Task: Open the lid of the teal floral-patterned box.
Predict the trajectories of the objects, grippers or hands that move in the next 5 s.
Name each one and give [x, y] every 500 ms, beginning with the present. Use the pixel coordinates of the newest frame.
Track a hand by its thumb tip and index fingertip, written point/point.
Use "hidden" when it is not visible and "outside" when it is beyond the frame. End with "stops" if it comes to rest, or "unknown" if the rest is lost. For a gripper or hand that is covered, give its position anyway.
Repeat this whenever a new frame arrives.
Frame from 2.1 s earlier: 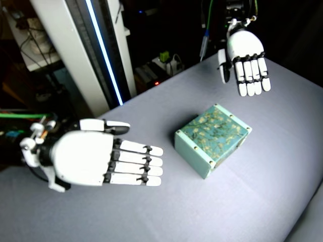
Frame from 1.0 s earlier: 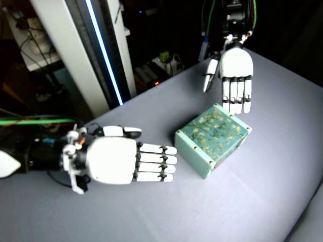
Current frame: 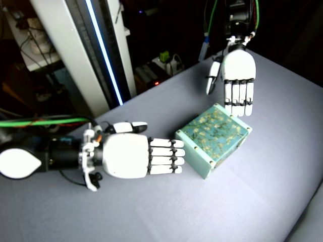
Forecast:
left robot hand: [146, 126]/[183, 144] [149, 127]/[185, 145] [149, 127]/[185, 144] [149, 126]/[185, 144] [150, 125]/[187, 145] [153, 125]/[189, 147] [152, 123]/[190, 146] [150, 121]/[189, 144] [147, 121]/[183, 140] [146, 119]/[181, 136] [146, 119]/[181, 137]
right robot hand: [208, 94]/[228, 115] [209, 92]/[227, 112] [209, 90]/[227, 110] [208, 90]/[228, 111] [209, 91]/[229, 112] [210, 91]/[232, 112] [212, 89]/[235, 110] [215, 86]/[239, 105] [211, 85]/[231, 106] [209, 87]/[226, 108] [209, 89]/[227, 110]

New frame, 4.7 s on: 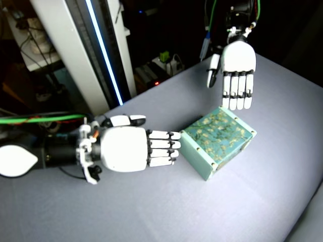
teal floral-patterned box: [216, 142] [216, 142] [216, 142] [215, 142] [218, 143] [221, 143] [225, 144] [226, 145] [227, 147] [227, 148] [229, 149]
left robot hand: [145, 119]/[180, 136] [146, 119]/[181, 139] [149, 124]/[183, 140] [151, 128]/[184, 143] [154, 124]/[189, 144] [157, 119]/[195, 144] [165, 118]/[204, 148] [170, 117]/[212, 154] [175, 120]/[219, 161] [185, 131]/[228, 172] [191, 136]/[234, 179]
right robot hand: [208, 87]/[226, 108] [210, 90]/[227, 111] [213, 92]/[228, 113] [211, 92]/[227, 114] [213, 92]/[233, 112] [215, 91]/[241, 110] [217, 91]/[250, 109] [215, 93]/[259, 110] [217, 98]/[266, 114] [228, 105]/[274, 120] [234, 110]/[279, 124]

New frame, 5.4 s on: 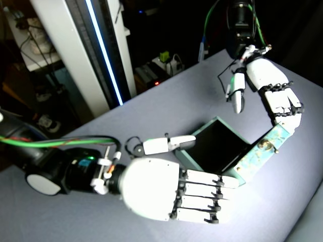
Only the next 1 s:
left robot hand: [195, 139]/[238, 184] [195, 136]/[238, 179] [193, 134]/[236, 174]
right robot hand: [238, 112]/[283, 128] [239, 109]/[283, 124] [241, 106]/[284, 120]

